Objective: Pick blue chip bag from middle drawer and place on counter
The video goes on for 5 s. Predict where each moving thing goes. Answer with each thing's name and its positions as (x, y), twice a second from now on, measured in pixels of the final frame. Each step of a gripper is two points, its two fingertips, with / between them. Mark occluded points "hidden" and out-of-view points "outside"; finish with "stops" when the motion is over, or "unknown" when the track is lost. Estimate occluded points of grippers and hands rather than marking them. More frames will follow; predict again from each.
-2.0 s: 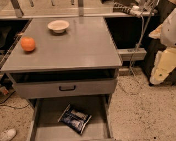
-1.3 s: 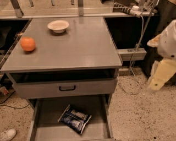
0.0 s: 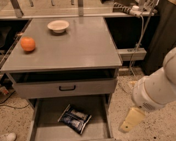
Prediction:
robot gripper: (128, 83)/(122, 131) (122, 91)/(113, 137) (123, 90)/(112, 135) (114, 92)/(103, 136) (105, 95)/(95, 137) (95, 99)/(85, 138) (84, 107)/(73, 140) (83, 108)/(72, 140) (83, 107)/(71, 140) (84, 106)/(70, 137) (84, 105)/(70, 135)

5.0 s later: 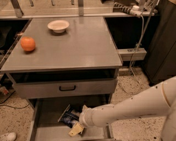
blue chip bag: (75, 119) (75, 119) (75, 119) (75, 119) (75, 119) (74, 119) (74, 120) (72, 121) (72, 121) (76, 121) (80, 121)
robot gripper: (84, 105)/(70, 135) (83, 106)/(69, 134) (83, 106)/(69, 133) (82, 107)/(69, 132) (81, 108)/(68, 132) (81, 109)/(68, 132) (80, 110)/(68, 132) (77, 114)/(70, 127) (76, 117)/(70, 125) (80, 117)/(74, 124) (83, 117)/(78, 124)

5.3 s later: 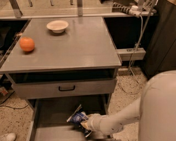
blue chip bag: (83, 120) (86, 117) (90, 114) (92, 114) (97, 114) (102, 113) (105, 115) (109, 113) (110, 110) (109, 107) (110, 99)
robot gripper: (86, 117)/(81, 123) (90, 114)/(85, 120) (94, 111)/(89, 118) (96, 111)/(91, 117) (102, 111)/(96, 117) (106, 111)/(101, 117) (109, 112)/(103, 118) (114, 110)/(108, 116) (115, 107)/(109, 114) (115, 104)/(109, 111) (116, 95)/(109, 103)

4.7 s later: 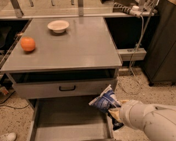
blue chip bag: (109, 106) (108, 94) (105, 80) (104, 76) (98, 65) (92, 53) (88, 47) (87, 44) (84, 41) (80, 38) (78, 38)
robot gripper: (115, 103)/(109, 110) (115, 91)/(108, 98) (112, 76)/(105, 85) (111, 73)/(104, 81) (105, 61)/(98, 69) (98, 49)/(92, 57) (95, 44)/(88, 51) (93, 42)/(87, 48) (90, 39)/(84, 45) (86, 35)/(80, 41) (84, 35)/(78, 40)

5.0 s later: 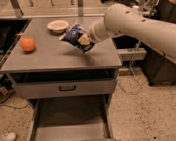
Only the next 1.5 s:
blue chip bag: (78, 38) (76, 42) (75, 44) (75, 44)
robot gripper: (84, 35)/(78, 40) (81, 39)/(76, 45) (80, 40)/(75, 46) (80, 40)/(75, 46)

